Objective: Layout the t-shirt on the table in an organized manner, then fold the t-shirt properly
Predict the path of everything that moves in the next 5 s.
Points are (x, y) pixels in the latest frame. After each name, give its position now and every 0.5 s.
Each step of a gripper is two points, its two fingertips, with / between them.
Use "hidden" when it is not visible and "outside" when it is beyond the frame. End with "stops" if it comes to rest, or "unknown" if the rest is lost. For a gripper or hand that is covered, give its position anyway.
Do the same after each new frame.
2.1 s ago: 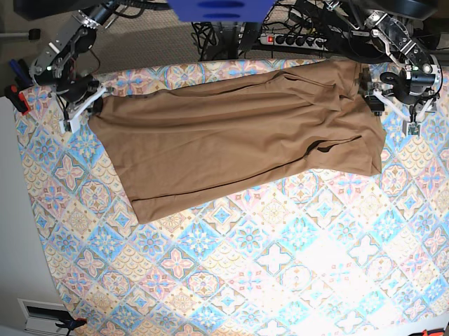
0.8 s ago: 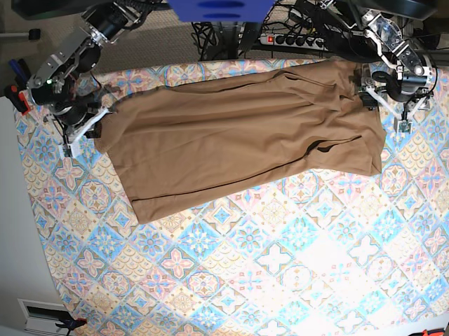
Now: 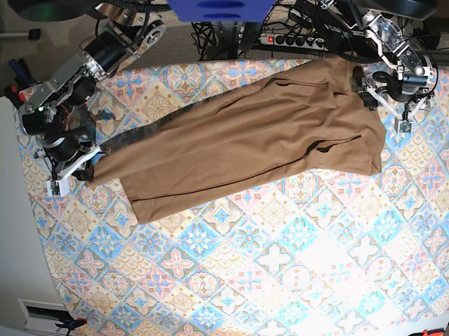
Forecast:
brown t-shirt: (253, 140) (252, 139) (252, 139) (252, 139) (252, 139) (252, 139) (252, 139) (251, 141) (249, 154) (246, 163) (247, 164)
robot's left gripper: (406, 116)/(375, 114) (404, 109)/(374, 108) (401, 104)/(370, 102) (401, 102)/(371, 101) (394, 122)/(362, 121) (403, 170)/(372, 166) (375, 181)/(348, 171) (353, 182)/(353, 181) (332, 221)/(331, 221) (333, 236)/(332, 236) (345, 224)/(344, 224)
robot's right gripper: (90, 164)/(89, 164) (101, 148)/(99, 148) (104, 148)/(103, 148) (114, 143)/(113, 143) (114, 143)/(113, 143) (114, 143)/(112, 142) (126, 141)/(108, 139) (126, 141)/(108, 140) (126, 144)/(108, 142) (117, 140)/(99, 137) (110, 143)/(92, 139)

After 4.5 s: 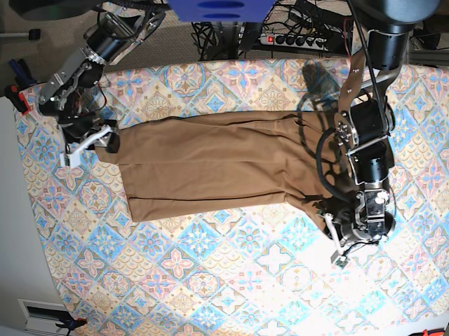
brown t-shirt: (246, 163) (247, 164) (249, 164) (251, 165) (251, 165) (251, 165) (251, 165) (243, 171) (231, 181) stops
robot's left gripper: (333, 236)/(332, 236) (345, 224)/(344, 224) (359, 262)/(354, 261) (377, 217)/(371, 216) (395, 173)/(389, 171) (410, 157)/(404, 155) (408, 156)/(402, 154) (408, 156)/(402, 154) (404, 152)/(398, 151) (400, 153)/(394, 152) (371, 162)/(364, 159)
robot's right gripper: (117, 140)/(99, 137) (110, 143)/(92, 139) (103, 149)/(83, 146) (119, 151)/(98, 153) (129, 193)/(110, 199) (136, 185)/(119, 188) (151, 195)/(135, 196) (148, 196)/(147, 196) (126, 224)/(125, 224) (132, 234)/(111, 230) (85, 192)/(69, 187)

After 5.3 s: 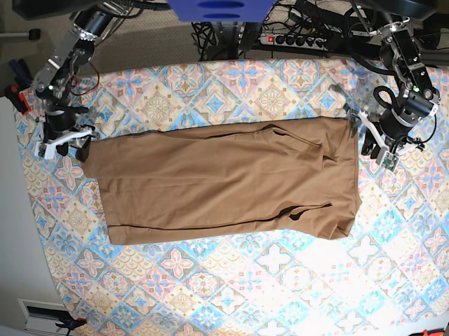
brown t-shirt: (231, 180) (231, 180) (230, 179) (229, 179) (229, 179) (229, 179) (229, 179) (229, 179) (229, 179) (230, 178) (236, 165)
robot's left gripper: (369, 162)/(362, 159) (368, 159)/(362, 156) (369, 158)/(362, 155) (368, 158)/(362, 155) (338, 154)/(332, 150) (318, 175)/(311, 172) (342, 152)/(332, 152) (325, 155)/(316, 155) (317, 160)/(312, 160) (325, 156)/(324, 156) (342, 108)/(341, 108)
robot's right gripper: (85, 151)/(70, 145) (91, 142)/(78, 135) (85, 137)/(84, 137) (72, 152)/(71, 152) (71, 152)/(70, 151) (72, 151)/(71, 150) (73, 146)/(72, 145) (73, 146)/(72, 146) (73, 146)/(72, 146) (74, 146)/(72, 146) (92, 129)/(91, 129)

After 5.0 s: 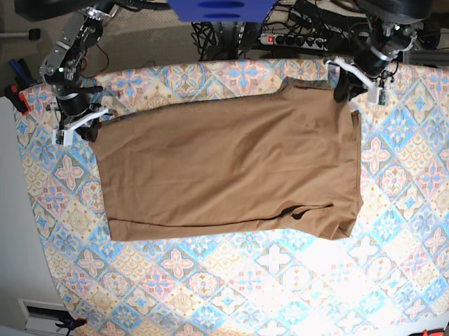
brown t-shirt: (236, 165) (243, 150) (248, 137) (248, 137) (249, 137) (248, 135) (247, 140) (246, 144) (248, 146) (248, 146) (252, 150)
robot's left gripper: (342, 108)/(341, 108) (342, 77)/(341, 77) (337, 57)/(336, 57) (354, 73)/(353, 73) (365, 81)/(365, 81) (369, 83)/(368, 83) (370, 107)/(369, 107) (378, 128)/(378, 128) stops
robot's right gripper: (92, 129)/(91, 129) (94, 110)/(93, 110) (99, 105)/(98, 105) (101, 105)/(99, 104) (108, 100)/(106, 100) (109, 79)/(108, 79) (109, 84)/(108, 84) (109, 84)/(108, 84) (115, 86)/(113, 86) (114, 88)/(113, 88) (125, 109)/(123, 109)

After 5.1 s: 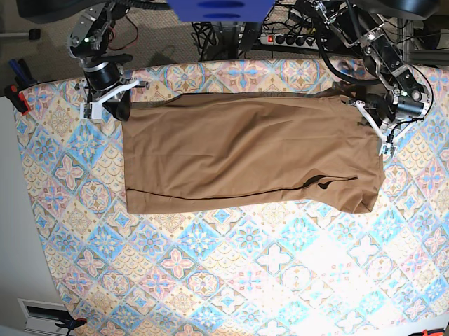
brown t-shirt: (253, 151) (256, 156) (258, 158) stops
robot's left gripper: (375, 128)/(374, 128) (372, 129)/(371, 129) (372, 140)/(371, 140) (374, 144)/(373, 144) (373, 149)/(372, 149) (373, 149)/(372, 149) (373, 148)/(373, 148) (373, 148)/(372, 148) (373, 149)/(372, 149) (371, 140)/(371, 140) (377, 137)/(372, 136)
robot's right gripper: (125, 110)/(124, 109) (119, 147)/(117, 147) (126, 136)/(125, 136) (127, 136)/(126, 136) (124, 150)/(123, 149) (141, 143)/(140, 143) (129, 158)/(127, 158) (131, 148)/(130, 147) (120, 142)/(118, 141) (121, 135)/(120, 135) (125, 137)/(113, 133)

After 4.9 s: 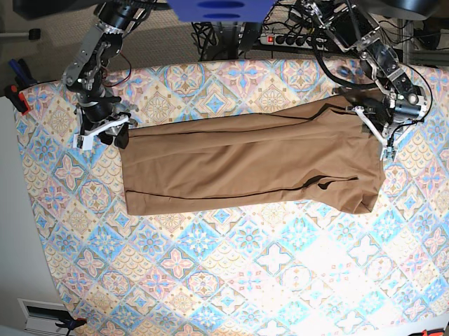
robot's left gripper: (377, 135)/(373, 134) (382, 143)/(378, 142) (393, 144)/(388, 144) (380, 144)/(376, 144) (373, 135)/(369, 136) (385, 164)/(381, 164) (391, 165)/(387, 165) (391, 165)/(386, 166) (394, 168)/(390, 168) stops
robot's right gripper: (125, 137)/(113, 133) (125, 137)/(113, 133) (118, 136)/(106, 131) (114, 135)/(103, 130) (103, 132)/(92, 127) (107, 154)/(94, 152) (112, 173)/(99, 171) (127, 195)/(114, 193) (131, 192)/(119, 190) (146, 188)/(134, 187) (139, 188)/(138, 188)

